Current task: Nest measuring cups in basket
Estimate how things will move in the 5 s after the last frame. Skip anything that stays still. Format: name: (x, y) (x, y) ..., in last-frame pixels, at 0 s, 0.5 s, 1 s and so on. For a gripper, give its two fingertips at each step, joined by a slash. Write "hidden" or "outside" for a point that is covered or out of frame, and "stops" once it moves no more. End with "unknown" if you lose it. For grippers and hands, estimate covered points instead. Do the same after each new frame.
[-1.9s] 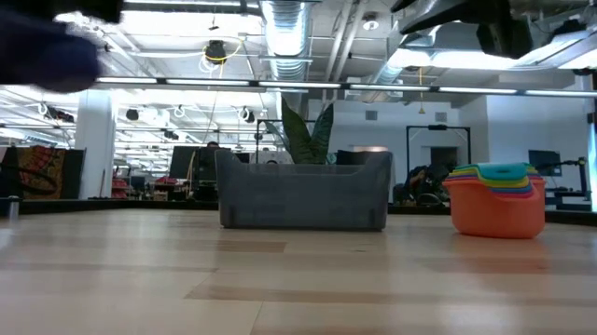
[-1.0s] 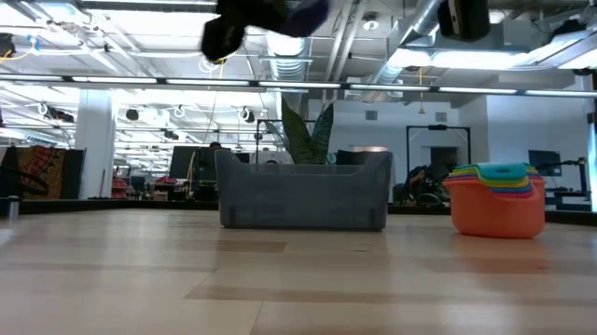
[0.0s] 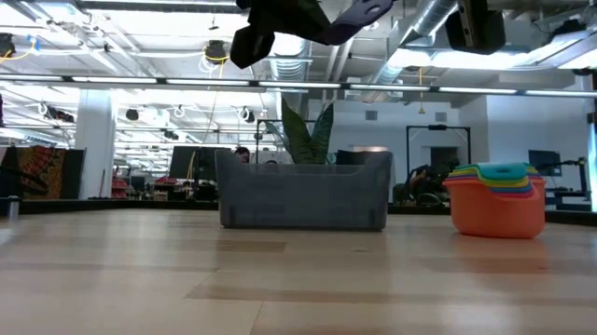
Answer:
small purple measuring cup: (350, 22) (356, 20) (373, 22) (432, 37) (514, 67) (540, 112) (521, 131) (507, 143) (500, 160) (497, 170) (496, 171)
robot's left gripper: (335, 37)/(335, 37) (335, 35)/(335, 35) (336, 35)/(336, 35) (331, 50)/(340, 33) (345, 53)/(354, 36) (357, 95)/(367, 81) (369, 94)/(377, 81) (367, 98)/(374, 83) (367, 97)/(374, 83) (367, 94)/(373, 78) (366, 90)/(368, 74)
robot's right gripper: (362, 4)/(363, 7) (361, 3)/(364, 12) (361, 5)/(363, 10) (433, 24)/(434, 25) (532, 43)/(532, 43) (583, 86)/(583, 87) (522, 108)/(522, 109) (496, 118)/(499, 126) (487, 118)/(498, 142) (521, 121)/(534, 146) (531, 89)/(543, 113)

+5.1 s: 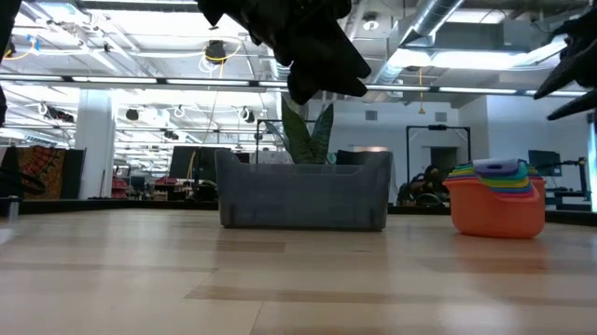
small purple measuring cup: (496, 171) (496, 171) (500, 171) (518, 171) (526, 172) stops
stack of colorful measuring cups: (495, 200) (495, 200) (496, 200) (503, 199) (509, 197) stops
robot's left gripper: (366, 90)/(369, 74) (311, 96)/(311, 83) (263, 35)/(262, 26) (251, 38)/(250, 30) (257, 33)/(257, 25) (259, 33)/(258, 25) (258, 34)/(257, 26) (242, 49)/(241, 42) (242, 54)/(242, 46) (233, 64)/(236, 57) (230, 65)/(237, 59)
robot's right gripper: (531, 93)/(545, 115) (472, 85)/(481, 94) (447, 157)/(448, 157) (511, 180)/(511, 180) (538, 137)/(543, 139) (581, 84)/outside outside (576, 75)/outside outside (521, 3)/outside (491, 99)/(563, 117)

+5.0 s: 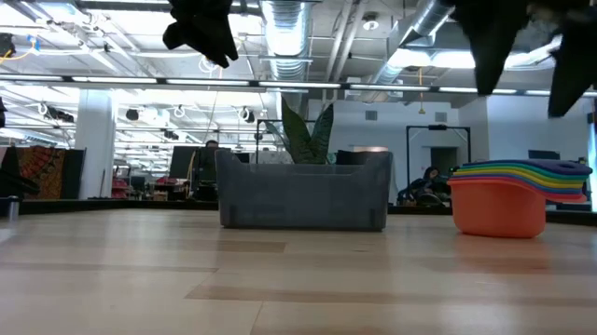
robot's left gripper: (230, 65)/(237, 59) (229, 67)/(235, 63) (223, 74)/(228, 71) (223, 78)/(226, 76) stops
robot's right gripper: (491, 99)/(563, 117) (496, 161)/(582, 181) (486, 206)/(566, 221) (503, 197)/(569, 198) (510, 199)/(565, 198) (526, 199)/(564, 198) (536, 199)/(576, 198) (538, 200)/(579, 198) (538, 200)/(581, 198) (546, 208)/(578, 206) (547, 198)/(574, 198)

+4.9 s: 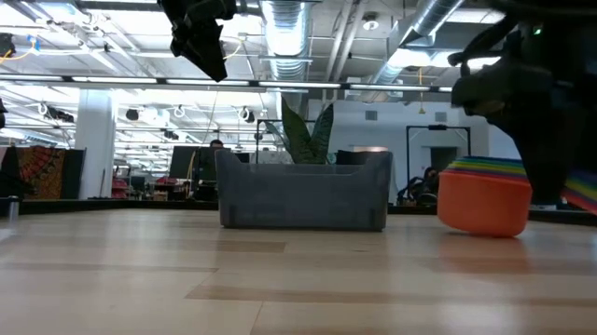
small purple measuring cup: (528, 172) (517, 147) (513, 165) (508, 177) (493, 174) (493, 174) (493, 174) (491, 174) (489, 175) stops
stack of colorful measuring cups: (503, 194) (497, 181) (490, 188) (484, 193) (470, 195) (470, 195) (470, 195) (469, 195) stops
robot's right gripper: (548, 206)/(576, 204) (534, 164)/(558, 166) (522, 168)/(549, 170) (525, 181)/(552, 183) (523, 178)/(555, 180) (507, 134)/(539, 147) (495, 147)/(532, 176) (496, 190)/(524, 203) (500, 193)/(516, 201) (497, 194)/(515, 201) (489, 194)/(511, 202)

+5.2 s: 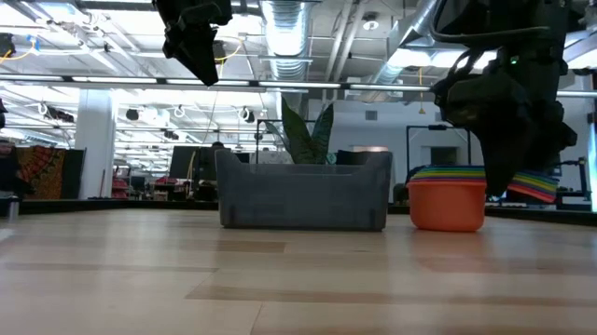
small purple measuring cup: (485, 175) (483, 176) (481, 172) (479, 167) (475, 167) (467, 165) (450, 158) (456, 160) (480, 167) (480, 176) (479, 176)
stack of colorful measuring cups: (465, 195) (464, 195) (462, 193) (460, 190) (456, 190) (450, 188) (438, 183) (443, 184) (460, 190) stops
robot's right gripper: (493, 196)/(512, 202) (495, 198)/(511, 202) (498, 195)/(513, 199) (497, 183)/(509, 187) (491, 183)/(502, 185) (489, 181)/(499, 183) (465, 157)/(474, 162) (470, 163)/(478, 165) (510, 186)/(518, 187) (500, 192)/(512, 194) (501, 193)/(509, 194)

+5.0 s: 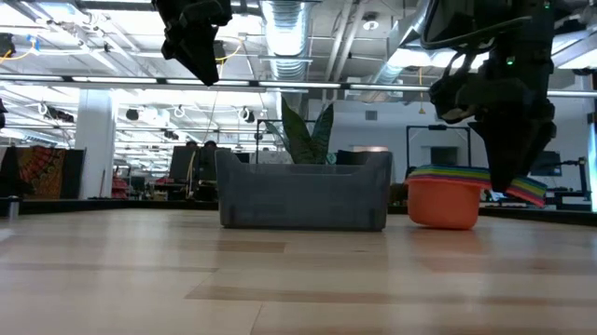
small purple measuring cup: (479, 176) (479, 176) (473, 173) (466, 165) (457, 132) (422, 93) (378, 101) (335, 133) (301, 160) (303, 167) (300, 171)
stack of colorful measuring cups: (460, 195) (460, 195) (454, 192) (447, 187) (439, 156) (405, 115) (363, 121) (324, 154) (293, 182) (295, 188) (293, 192)
robot's left gripper: (213, 84)/(217, 81) (211, 85)/(215, 82) (211, 85)/(215, 82) (211, 85)/(215, 82) (212, 85)/(216, 81) (212, 85)/(216, 81) (212, 85)/(216, 81) (207, 87)/(211, 83) (198, 90)/(202, 87) (195, 90)/(199, 88) (189, 73)/(193, 69)
robot's right gripper: (501, 193)/(509, 194) (501, 193)/(509, 194) (500, 193)/(509, 194) (485, 179)/(493, 181) (481, 152)/(488, 156) (448, 103)/(455, 111) (387, 98)/(394, 107) (321, 136)/(327, 140) (323, 169)/(328, 169) (332, 177)/(338, 176) (328, 163)/(338, 161)

